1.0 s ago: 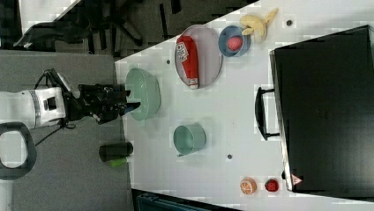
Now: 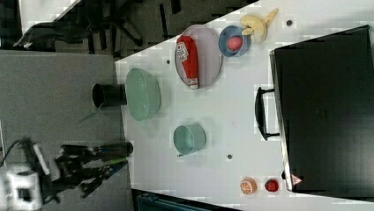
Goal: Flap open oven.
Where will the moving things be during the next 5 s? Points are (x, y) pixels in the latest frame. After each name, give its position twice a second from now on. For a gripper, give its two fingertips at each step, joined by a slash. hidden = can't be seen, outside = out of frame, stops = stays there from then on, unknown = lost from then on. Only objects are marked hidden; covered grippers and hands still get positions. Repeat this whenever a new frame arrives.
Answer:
oven door with black handle: (276, 113) (276, 113) (276, 113) (276, 113) (276, 113) (276, 113) (276, 113) (272, 112) (268, 112) (264, 112) (263, 111)
robot gripper: (127, 161)/(126, 149) (160, 152)/(158, 144) (198, 140)/(194, 135) (230, 130)/(227, 126) (261, 122)/(260, 118) (269, 121)/(268, 117) (277, 120)/(276, 117) (271, 118)/(270, 116) (263, 117)/(262, 115) (255, 116)/(254, 114) (252, 116)/(252, 114)

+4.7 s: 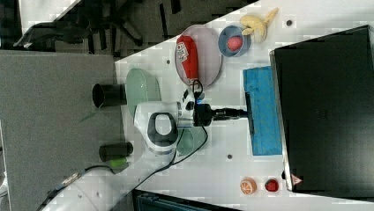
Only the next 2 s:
robot gripper: (251, 115)/(251, 113) (253, 117)/(253, 114) (236, 113)/(236, 110) (206, 108)/(204, 105) (176, 105)/(173, 101)

